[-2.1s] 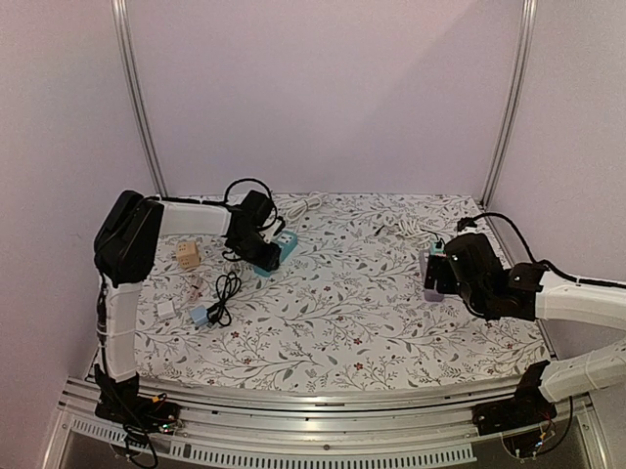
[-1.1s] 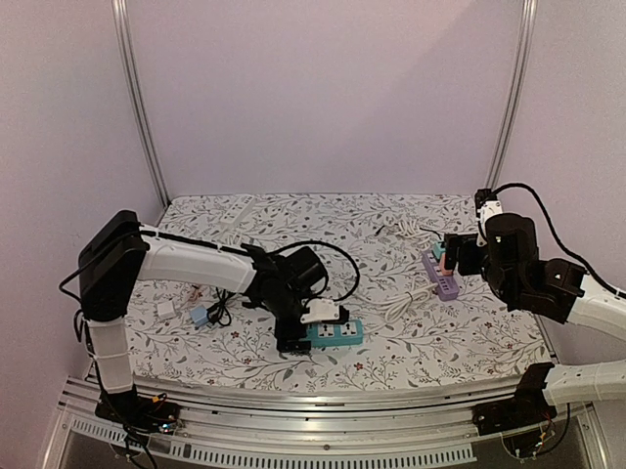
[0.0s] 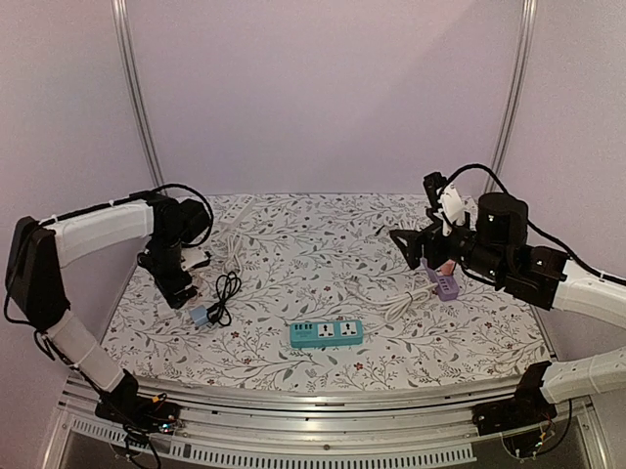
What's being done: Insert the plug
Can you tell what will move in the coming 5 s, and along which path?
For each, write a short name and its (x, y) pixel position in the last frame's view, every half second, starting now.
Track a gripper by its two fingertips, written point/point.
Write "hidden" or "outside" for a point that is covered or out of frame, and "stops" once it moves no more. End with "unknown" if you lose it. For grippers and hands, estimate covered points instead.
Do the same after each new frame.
white charger with pink cable: (165, 310) hidden hidden hidden (258, 205) (330, 225) (338, 225) (343, 243) (347, 281) (346, 325) (348, 320)
robot's left gripper: (158, 278)/(179, 308) (150, 304)/(169, 330) (158, 306)/(168, 324) (165, 286)/(173, 297) (249, 206)/(262, 222) (323, 211)/(335, 229) (336, 214)/(349, 231) (333, 205)/(364, 245) (246, 226)/(275, 267) (247, 240)/(279, 273) (296, 283)/(309, 322)
robot's right gripper: (391, 233)/(426, 212) (389, 237)/(421, 210) (388, 241)/(420, 212) (389, 239)/(421, 212) (365, 188)/(387, 186) (323, 220)/(340, 219) (334, 210)/(344, 210) (334, 216)/(343, 215) (339, 294)/(343, 286) (344, 338)/(341, 328) (344, 322)/(342, 311)

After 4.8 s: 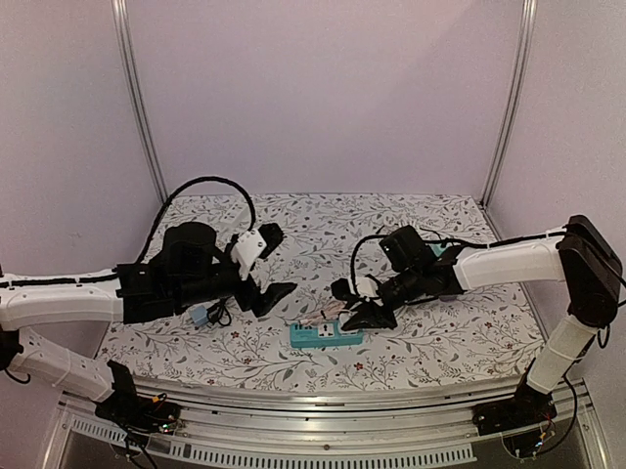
white charger with pink cable: (347, 322) (350, 316) (352, 313) (344, 324) (329, 325) (327, 325) (322, 324) stops
robot's left gripper: (272, 250)/(295, 286) (311, 300)/(316, 326) (325, 296)/(328, 305) (307, 284)/(316, 309) (276, 279)/(288, 307) (269, 282)/(282, 309) (262, 277)/(277, 304) (257, 270)/(274, 300) (245, 254)/(271, 285) (203, 260)/(228, 285) (176, 302)/(197, 324)
robot's right gripper: (343, 328)/(341, 317) (345, 318)/(344, 307) (348, 319)/(347, 309) (340, 330)/(339, 320) (324, 331)/(322, 321) (322, 332)/(321, 321) (319, 334)/(317, 323) (316, 333)/(315, 321) (326, 346)/(325, 310) (333, 298)/(337, 259) (344, 308)/(348, 267)

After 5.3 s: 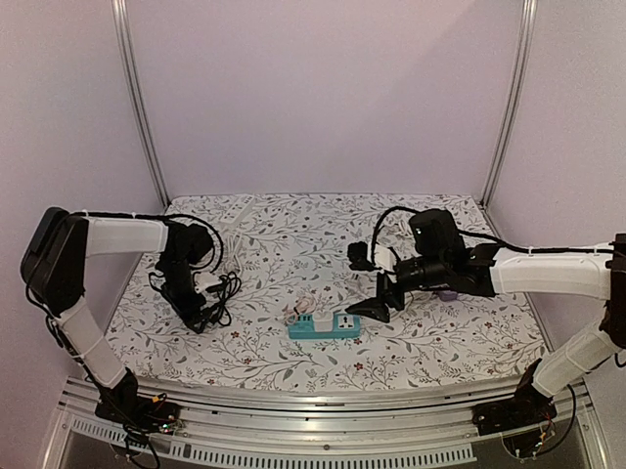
blue charger with black cable: hidden hidden hidden hidden hidden hidden (330, 241) (334, 242) (339, 243) (358, 276) (352, 313)
robot's left gripper: (182, 311)/(200, 332) (191, 314)/(201, 327) (193, 307)/(201, 317) (254, 226)/(264, 243) (312, 231)/(323, 250) (318, 227)/(331, 244) (322, 222)/(336, 239) (323, 225)/(336, 243) (317, 218)/(346, 257) (256, 216)/(289, 251) (257, 236)/(288, 269)
robot's right gripper: (346, 311)/(350, 269) (348, 314)/(352, 272) (350, 303)/(358, 263) (347, 199)/(365, 193) (329, 210)/(343, 209) (350, 214)/(367, 212) (334, 234)/(348, 225) (322, 230)/(330, 227) (331, 234)/(336, 231) (358, 294)/(360, 286) (350, 326)/(348, 316)

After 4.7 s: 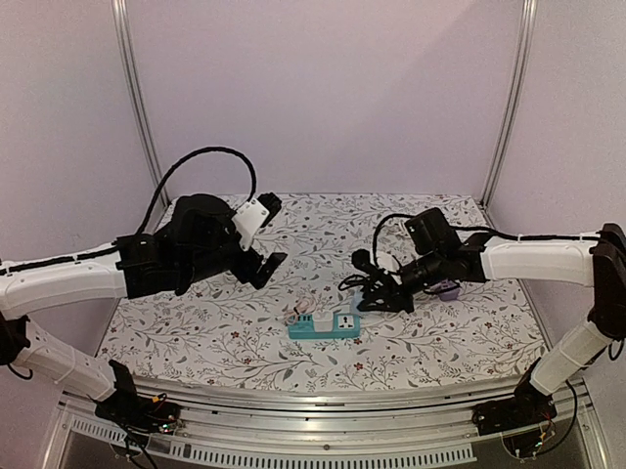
teal power strip: (324, 326) (324, 326) (324, 326) (322, 327) (319, 312) (357, 274) (387, 263) (397, 258) stops
white charger with pink cable: (323, 320) (323, 320) (323, 320) (322, 322) (317, 306) (354, 265) hidden hidden hidden hidden (397, 249)
blue charger with black cable: (359, 305) (345, 319) (344, 319) (343, 320) (337, 308) hidden hidden hidden (399, 264) stops
purple power strip with plugs: (440, 276) (440, 276) (440, 276) (441, 276) (442, 276) (452, 272) (457, 269) stops
robot's left gripper: (252, 224)/(285, 256) (256, 236)/(287, 269) (254, 235)/(285, 268) (252, 235)/(283, 267) (250, 234)/(281, 266) (248, 235)/(279, 267) (246, 234)/(277, 266) (242, 231)/(274, 263) (242, 231)/(273, 263) (197, 216)/(232, 227) (222, 218)/(250, 226)
robot's right gripper: (358, 308)/(358, 299) (348, 325)/(347, 315) (345, 322)/(344, 312) (345, 327)/(344, 317) (333, 321)/(334, 311) (367, 268)/(376, 265) (390, 264)/(399, 264) (393, 255)/(407, 257) (387, 257)/(422, 257) (403, 224)/(440, 223) (407, 222)/(445, 219)

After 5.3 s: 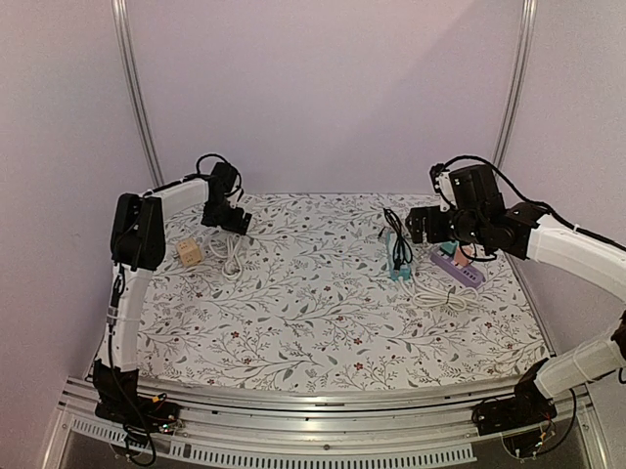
white power strip: (238, 214) (273, 261) (313, 315) (336, 350) (336, 347) stops
robot's left gripper: (216, 225)/(244, 232) (224, 244)/(227, 245) (281, 301)/(283, 303) (288, 334)/(289, 346) (284, 341)/(285, 345) (281, 344)/(283, 348) (272, 340)/(280, 360) (194, 213)/(224, 230) (177, 231)/(203, 246) (176, 241)/(195, 260) (181, 246)/(193, 258)

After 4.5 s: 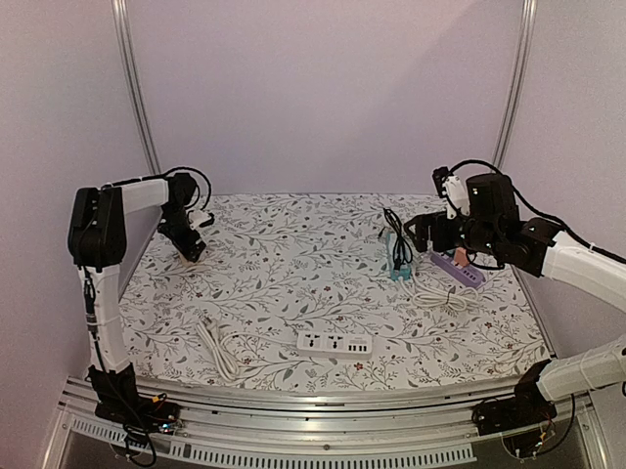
beige cube adapter: (190, 252) (195, 251) (242, 217) (302, 196) (325, 225) (331, 235) (332, 245) (340, 240) (357, 225) stops
robot's left gripper: (176, 241)/(195, 261) (181, 246)/(193, 257) (245, 194)/(252, 210) (310, 199)/(307, 221) (327, 217)/(320, 243) (333, 234)/(329, 258) (333, 239)/(329, 263) (328, 229)/(331, 269) (333, 233)/(345, 280) (341, 214)/(364, 256) (354, 206)/(372, 237)
robot's right gripper: (406, 226)/(441, 219) (405, 229)/(439, 221) (396, 220)/(425, 206) (381, 221)/(387, 189) (339, 252)/(349, 221) (335, 253)/(342, 225) (333, 254)/(337, 234) (336, 246)/(346, 230) (352, 223)/(371, 221) (357, 219)/(378, 219) (355, 219)/(375, 219)

